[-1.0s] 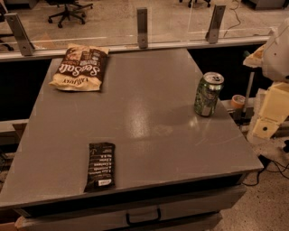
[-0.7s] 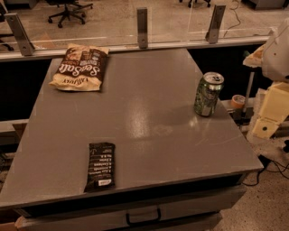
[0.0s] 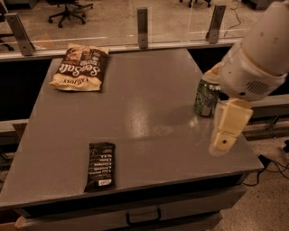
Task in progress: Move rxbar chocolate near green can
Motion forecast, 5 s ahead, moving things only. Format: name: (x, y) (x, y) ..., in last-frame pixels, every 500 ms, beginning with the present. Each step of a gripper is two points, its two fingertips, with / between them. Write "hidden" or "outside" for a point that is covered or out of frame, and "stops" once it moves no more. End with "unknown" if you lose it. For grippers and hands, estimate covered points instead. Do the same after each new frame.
black rxbar chocolate bar: (101, 167) (101, 167) (101, 167) (101, 167) (101, 167) (101, 166) (100, 165) (101, 159) (101, 154) (108, 143) (130, 110)
robot gripper with yellow fingers: (217, 152)/(203, 78) (199, 161)/(186, 86) (182, 171)/(168, 95) (146, 192)/(141, 115) (118, 205)/(119, 129) (105, 200)/(113, 132) (98, 187)/(111, 131) (96, 178)/(108, 134) (97, 169)/(105, 136) (105, 159)/(114, 124) (126, 129)/(136, 89)

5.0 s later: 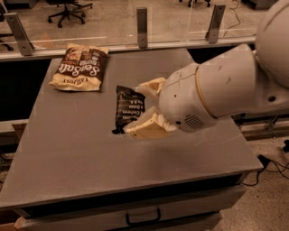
black rxbar chocolate bar: (130, 110) (141, 107) (173, 100) (184, 100) (218, 100) (238, 104) (246, 109) (240, 112) (231, 117) (216, 121) (212, 122)
green soda can: hidden hidden (209, 95) (209, 95) (209, 95) (209, 95) (209, 95) (209, 95) (209, 95) (204, 93) (201, 92)
robot gripper with yellow fingers: (126, 129)/(136, 89) (137, 126)/(148, 87) (170, 119)/(180, 82) (180, 119)/(192, 82) (214, 117)/(227, 84) (233, 121)/(248, 91) (239, 123)/(256, 98) (232, 124)/(250, 102) (222, 128)/(240, 108) (209, 132)/(225, 111) (204, 141)/(228, 108)

